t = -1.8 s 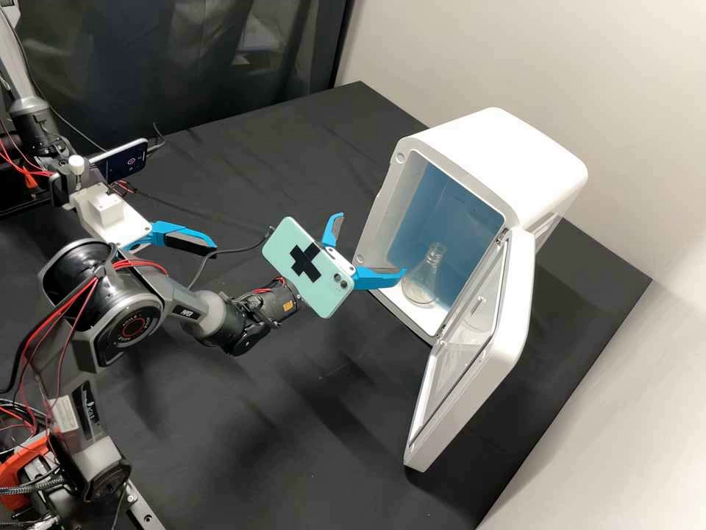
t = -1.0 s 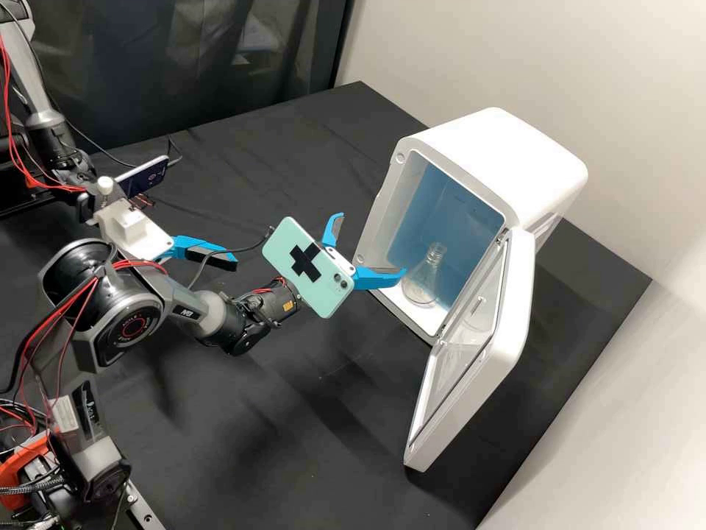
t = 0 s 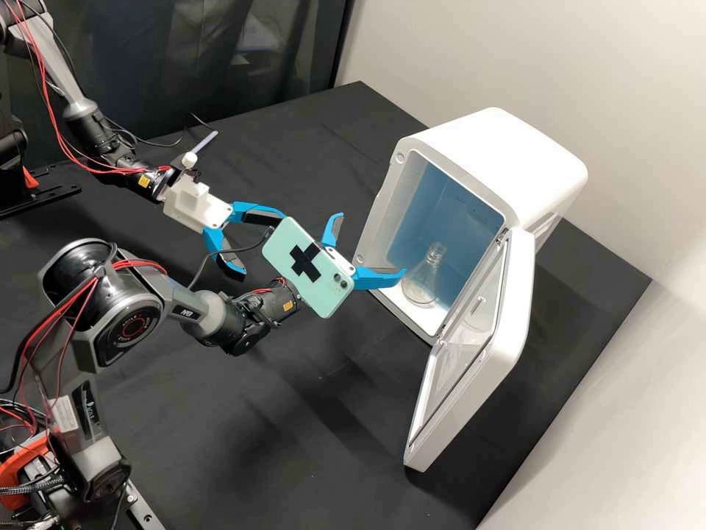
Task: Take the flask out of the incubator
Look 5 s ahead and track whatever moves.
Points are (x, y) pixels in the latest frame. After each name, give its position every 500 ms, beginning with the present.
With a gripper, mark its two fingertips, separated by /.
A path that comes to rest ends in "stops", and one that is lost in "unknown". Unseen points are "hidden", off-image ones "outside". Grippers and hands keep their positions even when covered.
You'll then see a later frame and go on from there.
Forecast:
right gripper: (342, 214)/(406, 271) (354, 218)/(415, 275) (366, 222)/(424, 279) (378, 225)/(433, 283) (383, 216)/(438, 271) (379, 208)/(435, 259) (374, 219)/(429, 272) (371, 235)/(426, 291) (382, 232)/(436, 285) (393, 229)/(446, 278) (401, 227)/(452, 276)

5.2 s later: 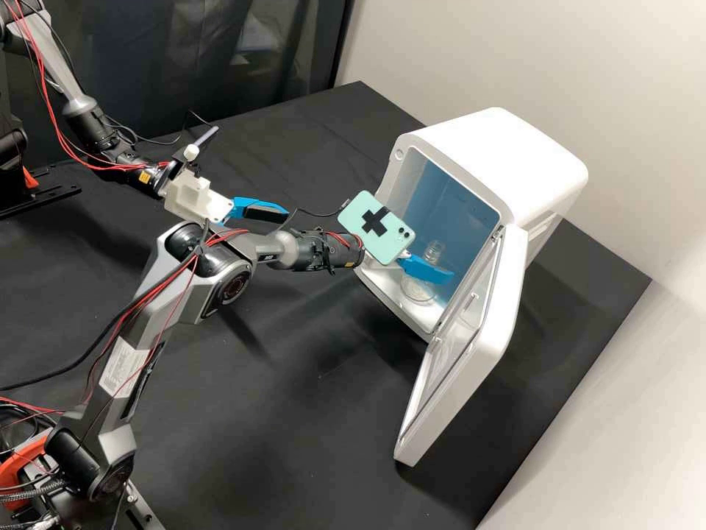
right gripper: (404, 226)/(453, 275) (410, 230)/(459, 278) (417, 233)/(464, 280) (422, 238)/(468, 284) (422, 245)/(467, 289) (421, 250)/(464, 291) (419, 251)/(460, 288) (416, 253)/(455, 285) (419, 259)/(452, 283) (421, 263)/(450, 281) (418, 265)/(446, 283)

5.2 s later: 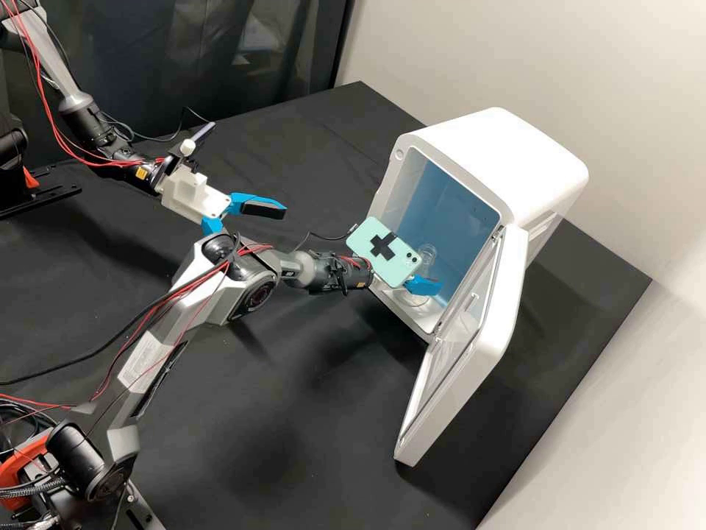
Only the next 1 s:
clear glass flask: (418, 278) (390, 296) (338, 317)
right gripper: (416, 266)/(443, 285) (385, 271)/(418, 299) (334, 289)/(367, 319)

